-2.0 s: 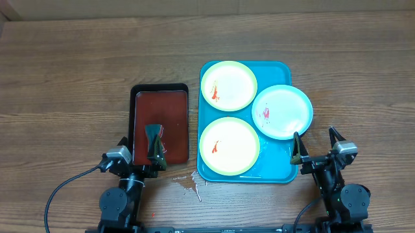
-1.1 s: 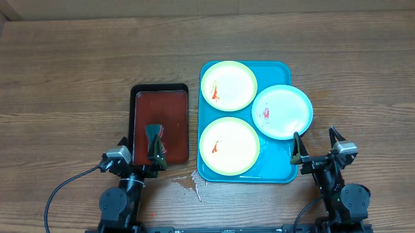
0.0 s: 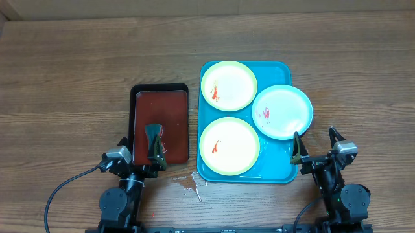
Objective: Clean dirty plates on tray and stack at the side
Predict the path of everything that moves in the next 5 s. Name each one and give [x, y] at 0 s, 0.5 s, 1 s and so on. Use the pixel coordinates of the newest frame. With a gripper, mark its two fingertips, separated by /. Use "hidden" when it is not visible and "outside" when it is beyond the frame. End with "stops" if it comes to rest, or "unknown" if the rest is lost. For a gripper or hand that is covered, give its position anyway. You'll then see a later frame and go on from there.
robot's left gripper: [126, 138]/[156, 136] [126, 138]/[156, 136] [126, 138]/[156, 136] [126, 128]/[158, 132] [125, 101]/[161, 97] [145, 103]/[178, 100] [143, 117]/[177, 115] [143, 117]/[176, 115] [142, 120]/[172, 116] [142, 133]/[162, 127] [156, 143]/[156, 143]
robot's right gripper: [295, 135]/[329, 130] [295, 135]/[329, 130] [295, 135]/[329, 130] [285, 141]/[317, 128] [290, 106]/[324, 100] [276, 107]/[306, 106] [265, 128]/[287, 129] [255, 147]/[266, 147] [258, 144]/[258, 144] stops

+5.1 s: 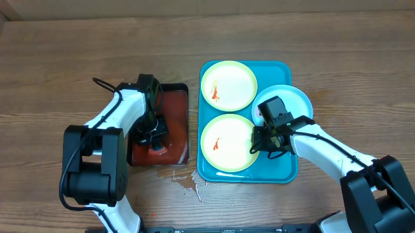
yellow plate: [230, 143] [234, 141] [236, 140] [236, 140] [236, 140] [236, 141] [235, 141] [234, 141] [233, 141] [239, 142] [199, 114]
green and red sponge: [156, 140] [191, 120] [229, 119] [234, 132] [234, 127] [238, 130] [216, 123] [194, 115] [173, 126] [165, 138] [164, 140]
robot's left gripper: [156, 143]/[156, 143] [170, 114]/[171, 114] [234, 127]/[234, 127] [223, 138]/[223, 138] [223, 131]/[224, 131] [243, 148]/[244, 148] [212, 145]/[213, 145] [196, 121]/[196, 121] [167, 120]/[168, 120] [146, 142]/[165, 136] [105, 111]/[136, 93]
robot's right gripper: [261, 142]/[261, 142] [268, 142]/[268, 142] [266, 141]/[266, 141] [266, 141]/[266, 141] [266, 141]/[266, 141] [266, 141]/[266, 141] [265, 141]/[265, 141] [265, 142]/[265, 142] [264, 142]/[264, 142] [271, 148]/[271, 148] [236, 103]/[236, 103]

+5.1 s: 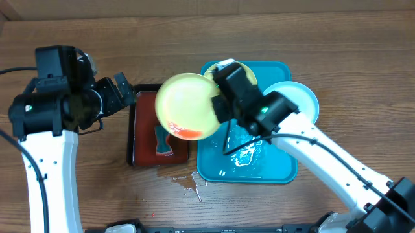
yellow plate: [189, 107] [169, 110] [165, 108] [169, 108] [171, 107] [213, 101] [281, 92] [349, 83] [348, 98] [333, 115] [333, 116]
robot's right gripper: [222, 100]/[222, 100] [202, 103]/[203, 103] [198, 107]/[198, 107] [198, 110]/[198, 110] [200, 109]/[200, 109] [199, 109]/[199, 109] [233, 88]/[233, 88] [378, 93]/[378, 93] [365, 138]/[365, 138] [338, 131]/[347, 141] [307, 102]/[323, 108]

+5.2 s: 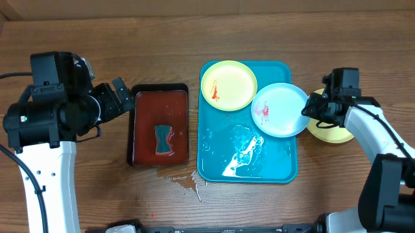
light blue plate: [281, 110] [281, 110] [271, 122] [260, 134] [254, 142] [254, 142] [254, 142] [254, 142] [252, 140] [250, 137] [249, 137]
green and red sponge: [164, 140] [164, 140] [164, 140] [164, 140] [164, 140] [164, 140] [164, 141] [160, 128] [157, 120] [170, 116] [193, 111]
robot's left gripper: [99, 114]/[132, 95] [99, 114]/[132, 95] [99, 114]/[132, 95] [99, 114]/[132, 95] [127, 116]/[156, 106] [151, 135]/[166, 132] [166, 144]/[166, 143] [158, 122]/[159, 122] [154, 123]/[155, 123] [154, 119]/[154, 119] [214, 110]/[214, 110]
robot's right gripper: [308, 107]/[315, 110] [309, 109]/[316, 111] [315, 120]/[315, 120] [290, 136]/[290, 136] [282, 145]/[291, 146] [283, 136]/[292, 137] [287, 135]/[299, 138] [281, 134]/[298, 137] [281, 143]/[283, 143] [279, 141]/[279, 141] [279, 141]/[279, 141]

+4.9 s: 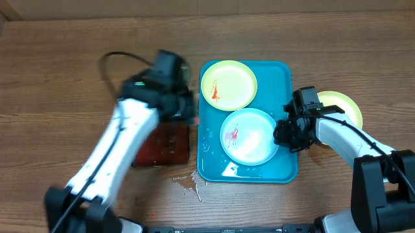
green and red sponge: [188, 110] [210, 116] [233, 122] [243, 138] [242, 139] [239, 127] [249, 136] [228, 136] [198, 122] [162, 125] [163, 141]
robot's left gripper: [194, 110]/[194, 110] [241, 129]/[241, 129] [230, 126]/[230, 126] [256, 140]/[257, 140] [227, 143]/[227, 143] [233, 124]/[234, 124] [253, 141]/[253, 141] [222, 143]/[223, 143] [188, 112]/[188, 112] [157, 138]/[157, 138] [135, 128]/[166, 117]
robot's right gripper: [279, 141]/[279, 141] [279, 141]/[279, 141] [278, 141]/[278, 141] [279, 142]/[279, 142] [279, 142]/[279, 142] [278, 142]/[278, 142] [278, 142]/[278, 142] [277, 142]/[277, 142] [277, 141]/[277, 141] [277, 141]/[277, 141] [286, 135]/[286, 135]

